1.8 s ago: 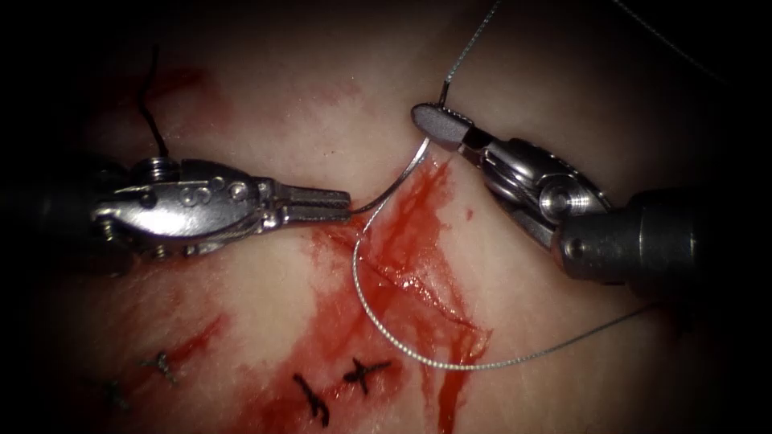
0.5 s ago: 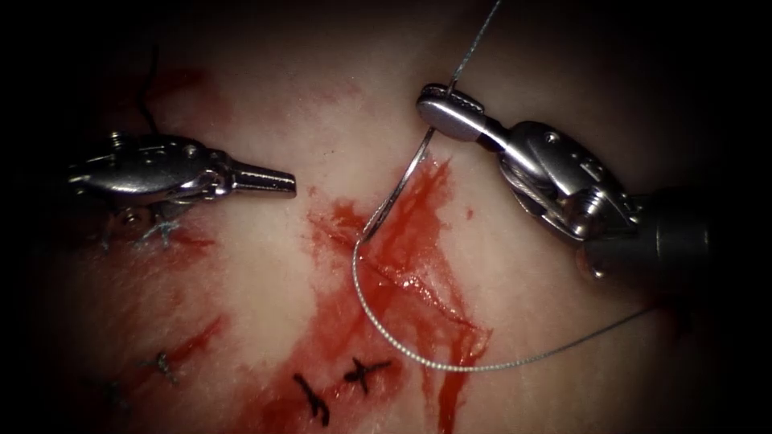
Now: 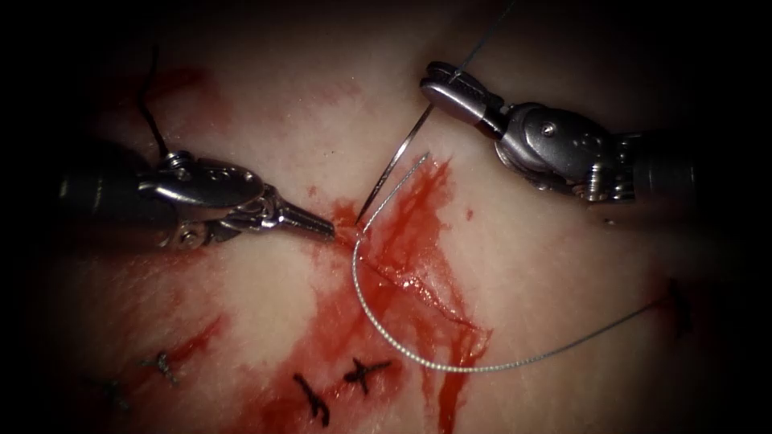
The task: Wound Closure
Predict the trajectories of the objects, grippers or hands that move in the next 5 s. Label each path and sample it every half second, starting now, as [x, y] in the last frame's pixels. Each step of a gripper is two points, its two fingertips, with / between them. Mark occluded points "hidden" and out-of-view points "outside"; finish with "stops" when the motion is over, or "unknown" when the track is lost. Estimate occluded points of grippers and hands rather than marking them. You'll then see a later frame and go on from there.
curved suture needle: [407, 143] [404, 127] [406, 124] [407, 124] [404, 129] [398, 143] [392, 156] stops
braided suture thread: [521, 231] [520, 228] [521, 228] [521, 224] [519, 219] [517, 218] [515, 219] [518, 217] [520, 196] stops
left gripper: [334, 227]/[332, 235] [355, 219]/[351, 225] [349, 241]/[345, 247] [346, 251]/[343, 257] [350, 247]/[345, 253] [354, 245]/[350, 251] [352, 248]/[347, 253] [344, 253]/[338, 258] [342, 251]/[337, 256] [337, 247]/[331, 251] [331, 245]/[323, 248]
right gripper: [421, 84]/[429, 66] [425, 63]/[433, 45] [426, 63]/[435, 45] [427, 64]/[435, 45] [425, 68]/[434, 49] [418, 79]/[426, 58] [411, 90]/[418, 69] [409, 93]/[415, 73] [407, 94]/[414, 73] [406, 98]/[412, 76] [394, 101]/[400, 80]

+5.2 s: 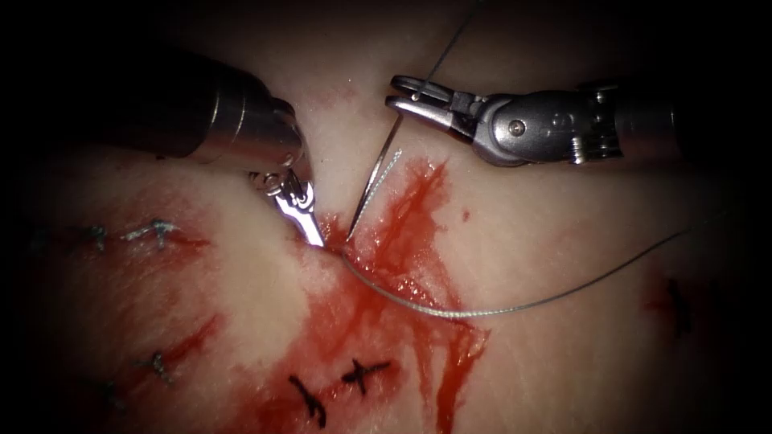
curved suture needle: [385, 151] [379, 151] [378, 152] [368, 162] [368, 169] [374, 160] [381, 152] [390, 149] [397, 146] [403, 137] [402, 140]
braided suture thread: [515, 193] [510, 195] [511, 194] [510, 192] [514, 183] [520, 166] [525, 151] [529, 149] [533, 148] [534, 139] [535, 139]
right gripper: [386, 101]/[393, 81] [365, 127]/[372, 107] [364, 125]/[369, 105] [353, 138]/[358, 118] [352, 150]/[356, 130] [358, 143]/[362, 123] [364, 136]/[369, 116] [372, 133]/[378, 114] [381, 131]/[387, 112] [390, 118]/[397, 99] [392, 117]/[399, 98]

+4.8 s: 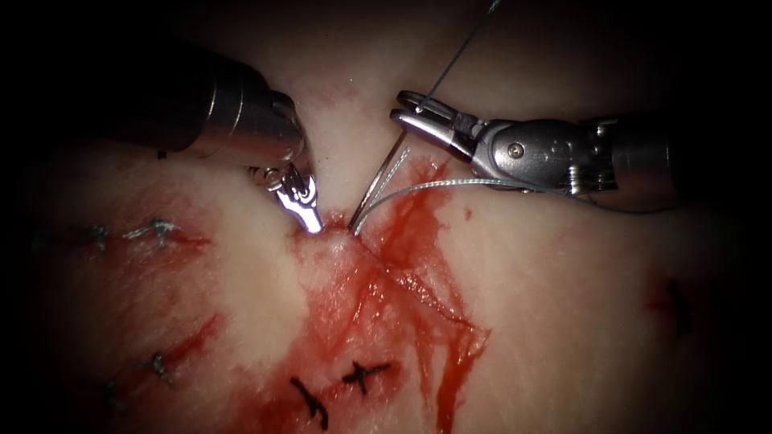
curved suture needle: [402, 137] [402, 143] [403, 143] [401, 146] [399, 148] [397, 151] [394, 160] [391, 169] [388, 176] [382, 183] [358, 220]
braided suture thread: [534, 137] [537, 142] [539, 145] [539, 145] [539, 145] [539, 145] [538, 153] [537, 163] [538, 169] [535, 179] [519, 200]
left gripper: [324, 229]/[316, 234] [324, 231]/[316, 236] [327, 229]/[318, 234] [326, 231]/[318, 235] [326, 232]/[318, 236] [326, 234]/[317, 237] [328, 240]/[320, 244] [331, 244]/[322, 248] [329, 242]/[321, 246] [329, 241]/[321, 245] [332, 251]/[324, 257]
right gripper: [392, 115]/[398, 95] [392, 122]/[399, 102] [396, 119]/[404, 99] [397, 118]/[406, 98] [399, 116]/[407, 97] [401, 115]/[409, 96] [393, 124]/[402, 107] [391, 132]/[398, 115] [393, 132]/[401, 115] [390, 134]/[398, 119] [366, 169]/[372, 156]

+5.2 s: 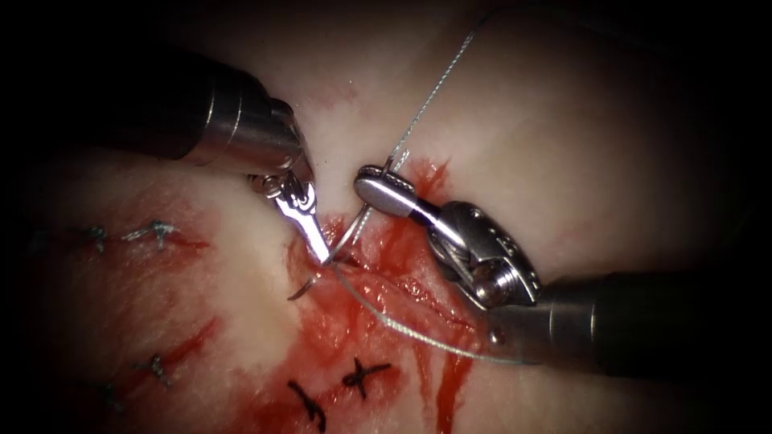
curved suture needle: [349, 235] [353, 236] [357, 236] [357, 238] [358, 242] [363, 250] [366, 247] [299, 164] [259, 110] [215, 31] hidden
braided suture thread: [513, 207] [519, 204] [525, 202] [525, 203] [525, 205] [527, 209] [535, 205] [525, 197] [513, 204] [485, 202] [461, 197]
left gripper: [333, 256]/[326, 262] [319, 197]/[311, 216] [308, 152]/[297, 187] [322, 201]/[292, 266] [335, 243]/[299, 312] [347, 271]/[333, 293] [359, 229]/[356, 239] [305, 121]/[303, 129] outside outside outside
right gripper: [356, 183]/[362, 171] [362, 185]/[368, 172] [368, 186]/[374, 174] [367, 187]/[373, 175] [368, 194]/[377, 174] [371, 210]/[390, 168] [390, 195]/[422, 148] [394, 177]/[429, 128] [394, 138]/[410, 113] [380, 134]/[387, 120] [331, 205]/[337, 192]

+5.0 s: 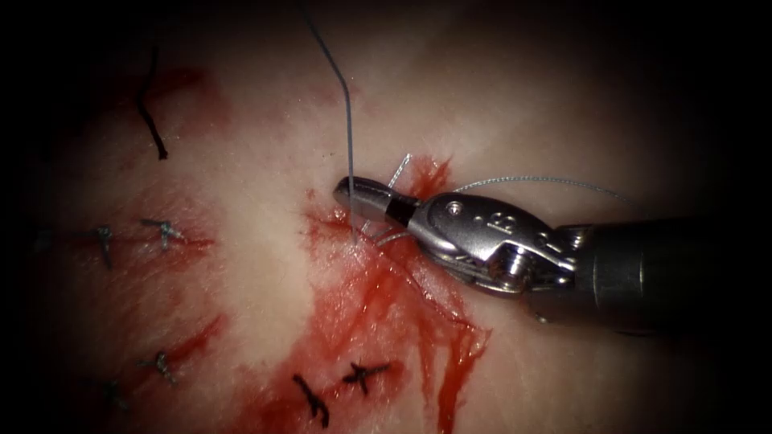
curved suture needle: hidden hidden hidden hidden hidden hidden hidden hidden [196, 82] [283, 151] [282, 151]
braided suture thread: [464, 195] [411, 221] [351, 254] [322, 284] [321, 301] [336, 305] [308, 293] [261, 271] [266, 227] [277, 191] [273, 210]
left gripper: outside outside outside outside outside outside outside outside outside [129, 23]/[94, 157] [237, 101]/[193, 266]
right gripper: [334, 194]/[340, 181] [295, 353]/[298, 341] [351, 425]/[353, 421] outside outside outside outside [454, 287]/[456, 220] [453, 268]/[460, 204] stops

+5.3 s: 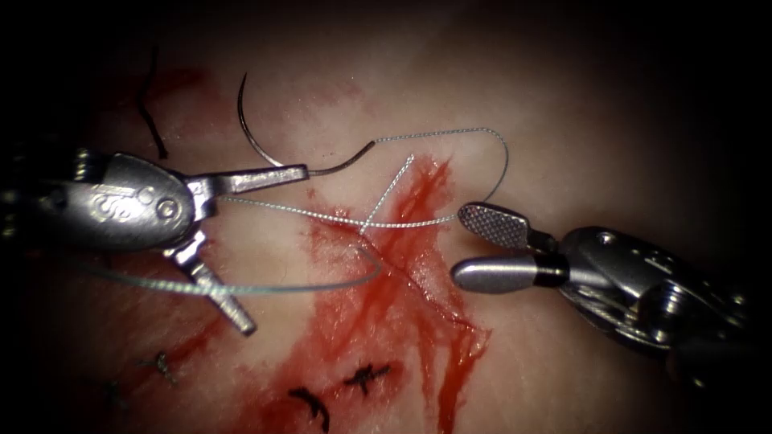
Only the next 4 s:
braided suture thread: [269, 225] [256, 218] [266, 185] [268, 183] [268, 183] [268, 183] [274, 181] [302, 167] [331, 153]
left gripper: [308, 172]/[251, 332] [262, 141]/[207, 299] [111, 75]/[51, 183] outside outside [53, 81]/[42, 195] [118, 76]/[89, 190] [159, 76]/[144, 145] [200, 76]/[198, 99]
right gripper: [452, 274]/[460, 211] [449, 280]/[456, 216] [445, 280]/[454, 217] [442, 284]/[451, 220] [439, 286]/[449, 222] [439, 286]/[448, 222] [439, 280]/[448, 222] [449, 248]/[455, 210] [460, 216]/[463, 199]

